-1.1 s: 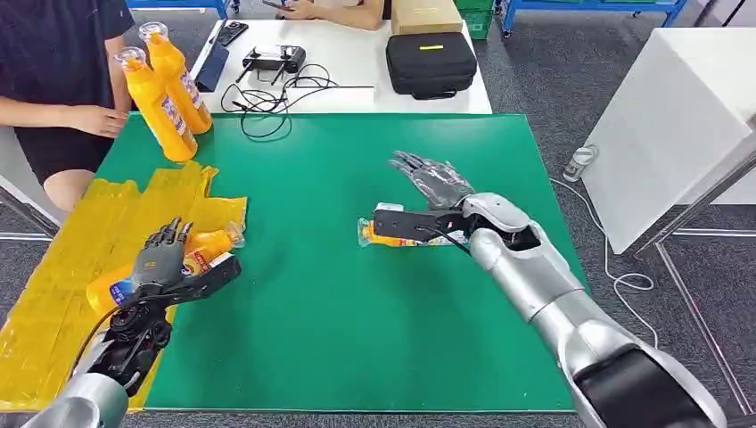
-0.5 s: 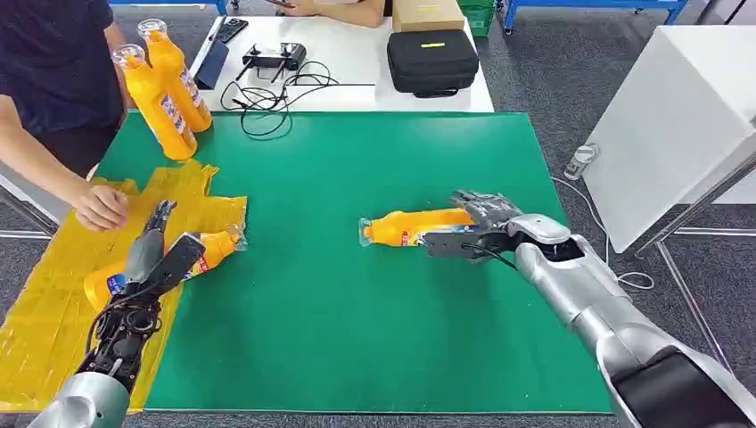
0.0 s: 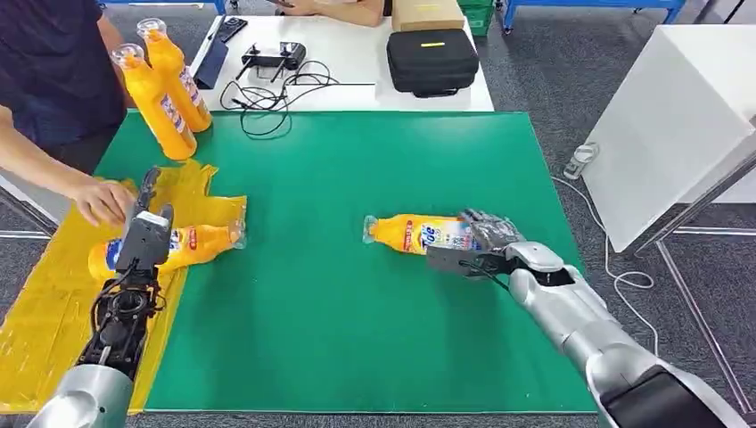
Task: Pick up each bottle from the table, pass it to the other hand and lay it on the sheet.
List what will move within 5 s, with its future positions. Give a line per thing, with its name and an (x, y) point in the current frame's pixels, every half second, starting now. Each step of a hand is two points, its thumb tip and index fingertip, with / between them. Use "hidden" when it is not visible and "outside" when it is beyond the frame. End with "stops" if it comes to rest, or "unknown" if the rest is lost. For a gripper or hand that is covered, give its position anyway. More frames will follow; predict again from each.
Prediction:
orange detergent bottle: (164, 249) (165, 227) (99, 164) (61, 107) (99, 83) (111, 76) stops
orange detergent bottle: (431, 235) (423, 245) (412, 236) (364, 179) (275, 131) (234, 149) (195, 205) (190, 210) (194, 210) (204, 210) (184, 231)
left robot hand: (169, 206)/(157, 169) (164, 196)/(162, 153) (149, 200)/(168, 153) (148, 209)/(178, 158) (203, 203)/(206, 140) (233, 196)/(196, 156) (215, 209)/(189, 144) (213, 216)/(193, 162) (219, 215)/(201, 167) (232, 216)/(209, 168) (212, 235)/(196, 189)
right robot hand: (457, 248)/(461, 215) (450, 262)/(457, 234) (440, 256)/(450, 226) (406, 210)/(403, 169) (327, 180)/(325, 125) (287, 193)/(291, 145) (246, 245)/(252, 201) (241, 255)/(247, 209) (246, 255)/(252, 209) (254, 255)/(260, 209) (294, 240)/(297, 190)
human hand on the left: (130, 195)/(128, 220) (148, 164)/(143, 187) (78, 158)/(93, 179) (67, 132)/(96, 147) (104, 106)/(113, 127) (125, 111)/(137, 129) (116, 85)/(119, 97) outside outside (117, 114)/(115, 125) (112, 121)/(109, 134)

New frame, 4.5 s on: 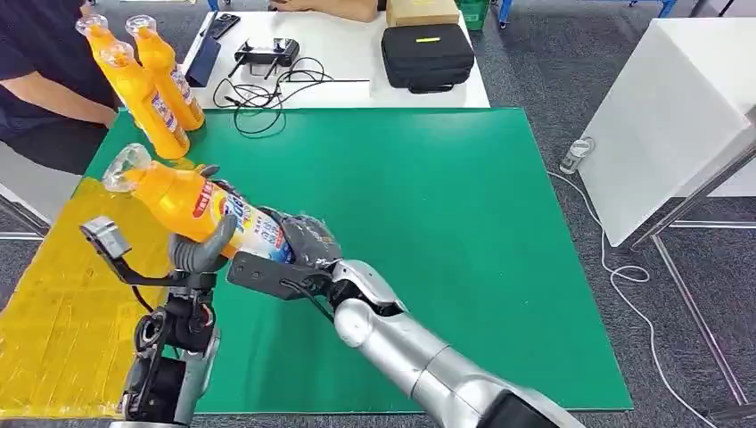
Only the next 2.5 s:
orange detergent bottle: (204, 210) (184, 231) (163, 252) (155, 270) (176, 272) (180, 272)
left robot hand: (232, 216)/(209, 168) (212, 235)/(196, 189) (193, 253)/(183, 210) (185, 270)/(181, 229) (209, 266)/(206, 230) (213, 265)/(211, 231)
right robot hand: (254, 255)/(260, 209) (294, 240)/(297, 190) (335, 224)/(333, 171) (367, 211)/(361, 155) (361, 213)/(355, 158) (360, 216)/(355, 160)
human hand on the left: (117, 114)/(115, 125) (112, 121)/(109, 134) (108, 129)/(103, 142) (108, 131)/(103, 144) (78, 90)/(105, 96) (115, 174)/(124, 197)
human hand on the right: (281, 1)/(269, 6) (280, 1)/(269, 5) (279, 1)/(269, 5) (287, 2)/(278, 9) (323, 35)/(326, 47) (330, 38)/(329, 51)

